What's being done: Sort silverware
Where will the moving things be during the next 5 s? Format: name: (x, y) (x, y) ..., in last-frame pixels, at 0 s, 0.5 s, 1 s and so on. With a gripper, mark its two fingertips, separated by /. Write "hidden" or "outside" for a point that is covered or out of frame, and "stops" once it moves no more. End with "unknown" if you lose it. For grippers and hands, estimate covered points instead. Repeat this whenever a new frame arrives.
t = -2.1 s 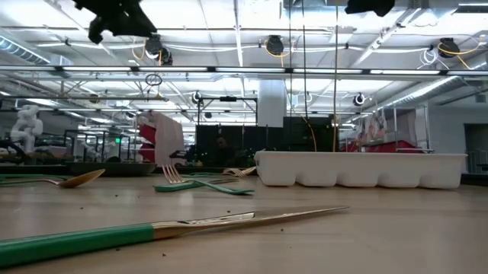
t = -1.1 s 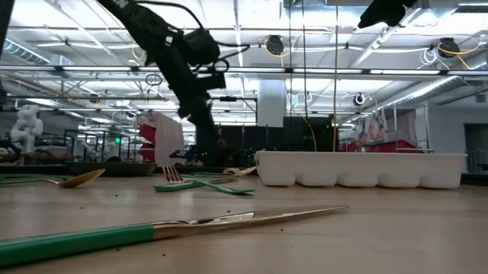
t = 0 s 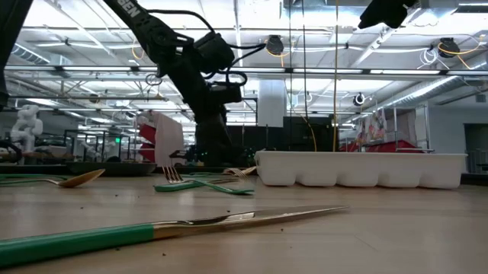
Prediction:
green-handled gold fork: (214, 174) (214, 174) (214, 174) (214, 174) (214, 174) (215, 173) (216, 173) (217, 173) (217, 164) (214, 119) (255, 62)
robot's left gripper: (230, 144)/(230, 147) (231, 139)/(230, 141) (228, 139)/(227, 143) (227, 136)/(229, 141) (229, 144)/(227, 148) (221, 161)/(217, 165) (227, 170)/(223, 176) (231, 174)/(230, 178) (225, 176)/(225, 176) (221, 126)/(221, 126) (265, 56)/(265, 56)
robot's right gripper: (360, 21)/(359, 27) (361, 21)/(359, 29) (354, 16)/(352, 24) (333, 18)/(334, 21) (342, 37)/(342, 38) (343, 38)/(343, 39) (344, 39)/(344, 41) (345, 40)/(346, 43) (346, 41)/(347, 43) (349, 44)/(349, 46) (352, 28)/(349, 36)

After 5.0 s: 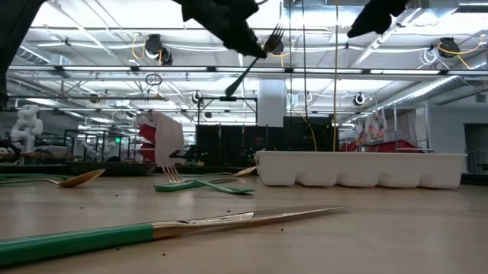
green-handled gold fork: (255, 62) (281, 78) (313, 78) (313, 63) (331, 36) (355, 12) (363, 21) (365, 28) (376, 39) (403, 67) (397, 99)
robot's left gripper: (265, 56)/(265, 56) (291, 76)/(290, 76) (325, 72)/(325, 72) (319, 45)/(319, 44) (319, 33)/(319, 33) outside outside outside (371, 7)/(371, 2) (344, 32)/(341, 20) (303, 18)/(300, 7)
robot's right gripper: (352, 28)/(349, 36) (371, 19)/(368, 27) (379, 20)/(376, 29) (398, 4)/(394, 16) (403, 2)/(401, 12) outside outside (354, 1)/(353, 2) (358, 8)/(358, 8) (381, 55)/(381, 55) (387, 98)/(386, 98)

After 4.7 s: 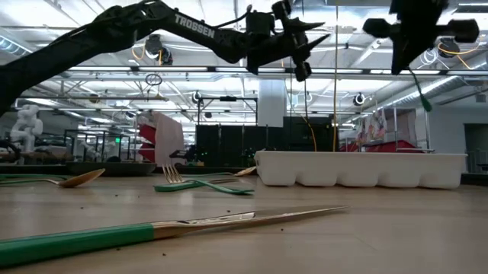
green-handled gold fork: (415, 81) (385, 111) (375, 128) (368, 142) (371, 143) (372, 148) (373, 151) hidden hidden hidden hidden
robot's left gripper: (329, 32)/(325, 20) (288, 4)/outside outside (244, 7)/outside (241, 9)/(239, 1) (241, 9)/(239, 1) (241, 9)/(239, 1) (241, 9)/(239, 1) (242, 9)/(239, 1) (241, 9)/(239, 1) outside
robot's right gripper: (394, 77)/(394, 77) (386, 115)/(386, 115) (386, 140)/(386, 140) (380, 160)/(380, 160) (383, 159)/(383, 159) (389, 166)/(389, 166) (388, 173)/(388, 173) (390, 175)/(382, 177) (374, 160)/(358, 163) (379, 157)/(364, 159) (334, 106)/(335, 112)

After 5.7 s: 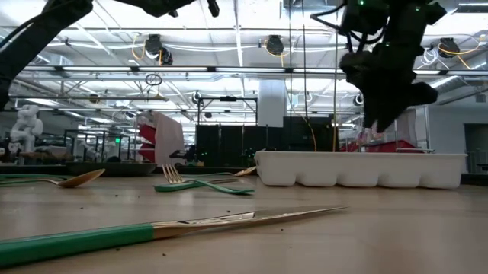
green-handled gold fork: hidden hidden hidden hidden hidden hidden (371, 131) (372, 151) (371, 150) (366, 144) (366, 135)
robot's left gripper: outside outside outside outside outside outside outside outside outside outside (248, 8)/outside
robot's right gripper: (370, 129)/(380, 134) (378, 147)/(388, 150) (379, 165)/(388, 165) (384, 171)/(385, 171) (391, 164)/(391, 164) (403, 129)/(403, 129) (395, 120)/(395, 120) (387, 142)/(387, 142) (386, 143)/(386, 143) (375, 126)/(375, 126) (374, 111)/(374, 111)

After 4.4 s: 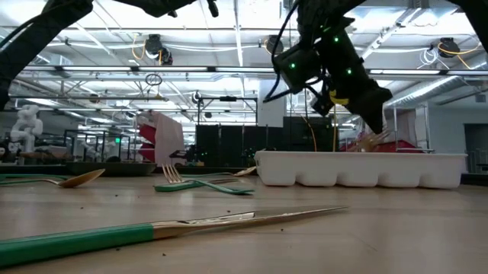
green-handled gold fork: (366, 145) (366, 137) (369, 131) (383, 137) (396, 142) (382, 144) (370, 146) hidden hidden hidden hidden
robot's left gripper: outside outside (246, 35)/(247, 26) (246, 31)/(246, 22) (246, 31)/(246, 22) (246, 31)/(246, 22) (246, 30)/(247, 21) (246, 30)/(246, 22) (243, 32)/(244, 24) (239, 38)/(240, 29) (204, 68)/(207, 62)
robot's right gripper: (378, 132)/(378, 132) (373, 111)/(373, 111) (382, 122)/(382, 122) (399, 129)/(399, 129) (410, 128)/(410, 128) (407, 129)/(407, 129) (381, 137)/(381, 137) (385, 142)/(384, 142) (383, 140)/(376, 139) (351, 45)/(351, 49) outside

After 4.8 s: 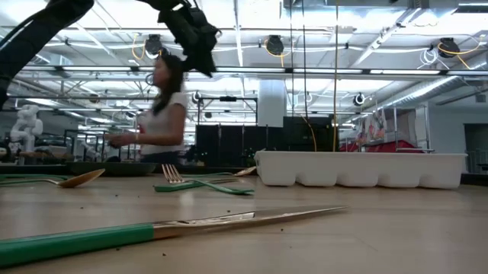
green-handled gold spoon: (27, 177) (27, 177) (27, 177) (27, 177) (27, 177) (27, 177) (27, 177) (26, 177) hidden hidden (159, 12)
robot's left gripper: (210, 77)/(214, 72) (193, 32)/(194, 24) (103, 80)/(113, 76) (52, 115)/(65, 115) outside/(5, 123) outside outside outside outside (4, 126)/(6, 126) (165, 23)/(166, 22)
robot's right gripper: outside/(393, 3) outside outside outside outside outside outside outside outside outside outside

